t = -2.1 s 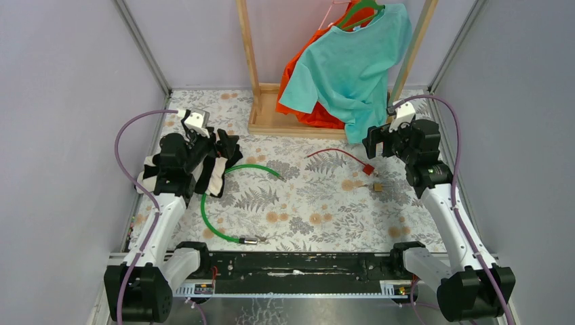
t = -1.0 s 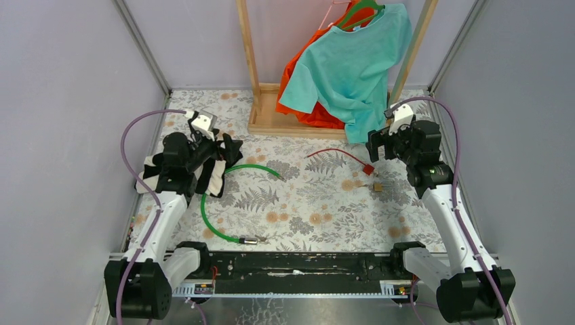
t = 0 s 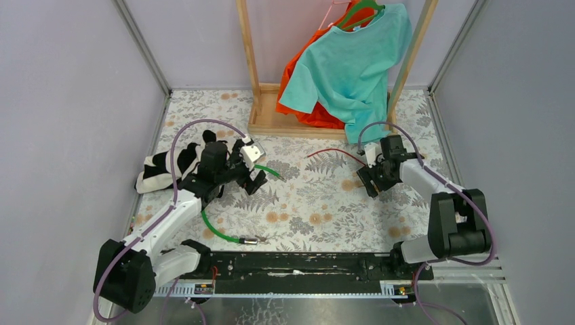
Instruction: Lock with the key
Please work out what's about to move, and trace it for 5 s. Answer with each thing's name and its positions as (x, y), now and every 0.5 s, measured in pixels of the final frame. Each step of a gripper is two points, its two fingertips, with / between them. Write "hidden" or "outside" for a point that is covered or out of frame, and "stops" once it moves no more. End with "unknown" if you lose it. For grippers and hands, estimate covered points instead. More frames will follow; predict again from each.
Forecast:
robot's left gripper: (255, 160)/(268, 180) (255, 161)/(269, 181) (255, 161)/(269, 181) (252, 160)/(264, 181) (256, 152)/(269, 172) (280, 173)/(290, 193) (320, 191)/(331, 208) (322, 199)/(331, 211) (325, 202)/(328, 207) (320, 193)/(321, 200) (312, 177)/(312, 185)
robot's right gripper: (369, 194)/(384, 184) (367, 195)/(380, 187) (371, 190)/(379, 186) (356, 194)/(362, 191) (322, 209)/(331, 201) (332, 186)/(347, 178) (356, 168)/(374, 163) (355, 169)/(373, 164) (355, 169)/(373, 165) (347, 172)/(360, 163) (333, 180)/(334, 167)

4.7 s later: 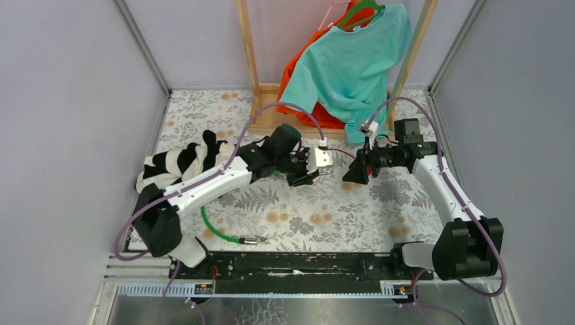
robot's left gripper: (313, 176)/(314, 183) (311, 179)/(311, 187) (312, 182)/(311, 190) (312, 182)/(311, 190) (311, 182)/(311, 190) (311, 178)/(310, 192) (302, 167)/(303, 186) (307, 178)/(307, 187) (308, 182)/(308, 185) (307, 181)/(307, 184) (308, 186)/(308, 188)
robot's right gripper: (343, 178)/(349, 167) (329, 183)/(330, 172) (325, 185)/(325, 181) (325, 187)/(325, 183) (324, 184)/(324, 184) (325, 183)/(325, 183) (322, 177)/(322, 177) (320, 180)/(320, 180) (320, 181)/(320, 181) stops

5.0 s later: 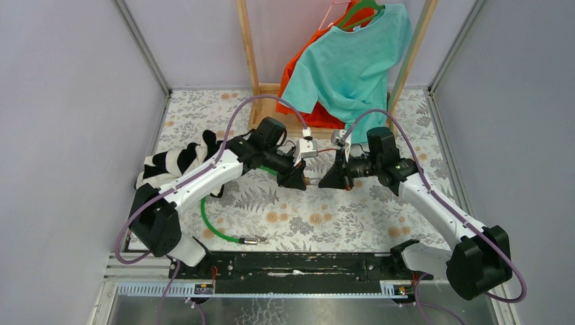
robot's right gripper: (318, 184)/(318, 184) (318, 185)/(318, 185) (320, 186)/(320, 186) (319, 185)/(319, 185) (318, 186)/(318, 186) (318, 187)/(318, 187) (318, 186)/(318, 186) (333, 178)/(338, 163) (329, 183)/(334, 168) (320, 186)/(321, 180) (322, 185)/(322, 185)

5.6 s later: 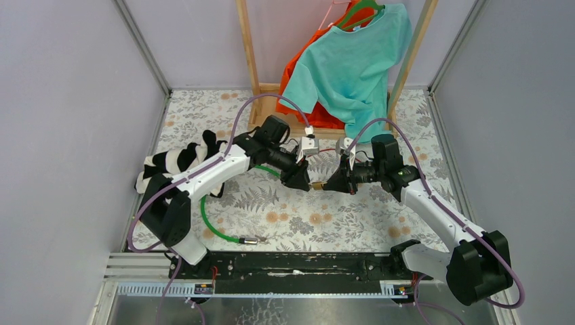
brass padlock: (322, 186) (323, 187) (329, 183) (330, 172) (319, 174) hidden hidden hidden hidden hidden (318, 182)
small silver keys: hidden hidden hidden (300, 207) (303, 216) hidden hidden hidden hidden (311, 213) (311, 213)
robot's left gripper: (310, 182)/(310, 189) (313, 189)/(313, 189) (309, 187)/(309, 187) (298, 206)/(298, 206) (301, 217)/(301, 217) (305, 215)/(305, 215) (312, 215)/(312, 215) (314, 212)/(314, 213) (314, 192)/(317, 212) (308, 159)/(316, 183) (272, 135)/(288, 155)
robot's right gripper: (323, 186)/(323, 186) (324, 188)/(324, 188) (330, 184)/(330, 184) (331, 173)/(331, 173) (317, 179)/(317, 179) (314, 183)/(316, 182) (318, 185)/(323, 183) (334, 168)/(346, 161) (355, 162)/(374, 150) (361, 164)/(382, 152) (359, 153)/(381, 141)

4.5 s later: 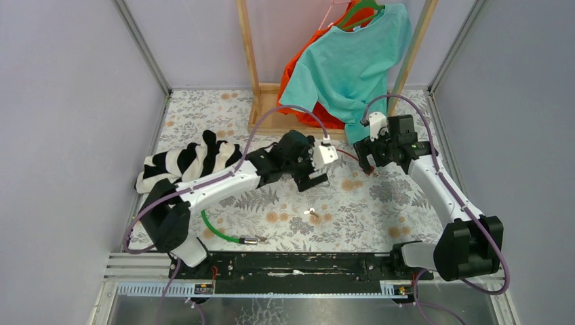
red cable lock: (343, 159) (343, 159) (343, 159) (343, 159) (343, 159) (339, 156) (326, 149) (315, 147) (311, 151) (308, 153) (309, 145)
robot's left gripper: (307, 157)/(316, 181) (271, 135)/(287, 155) (272, 153)/(284, 174) (275, 157)/(287, 177) (275, 158)/(287, 178) (275, 158)/(287, 178) (283, 135)/(294, 155) (279, 137)/(289, 155) (271, 147)/(278, 158) (279, 157)/(281, 159) (295, 146)/(295, 146)
robot's right gripper: (361, 164)/(382, 152) (359, 153)/(381, 141) (355, 166)/(374, 155) (364, 174)/(377, 160) (364, 175)/(372, 163) (367, 174)/(370, 167) (357, 162)/(361, 155) (341, 157)/(344, 148) (341, 163)/(343, 155) (340, 164)/(342, 155) (332, 158)/(336, 151)

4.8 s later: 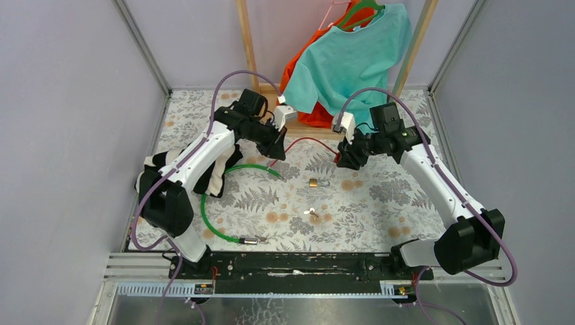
red cable lock: (307, 151) (312, 136) (315, 130) (313, 135) (312, 137) (311, 134) (311, 134) (311, 135) (314, 137) stops
robot's left gripper: (285, 158)/(285, 158) (304, 128)/(304, 128) (314, 119)/(314, 119) (318, 126)/(318, 126) stops
robot's right gripper: (337, 164)/(340, 156) (323, 151)/(328, 145) (312, 152)/(315, 148) (308, 154)/(312, 149) (311, 157)/(314, 153) (310, 153)/(312, 150) (310, 152)/(312, 149) (312, 149)/(313, 147) (316, 148)/(318, 146) stops

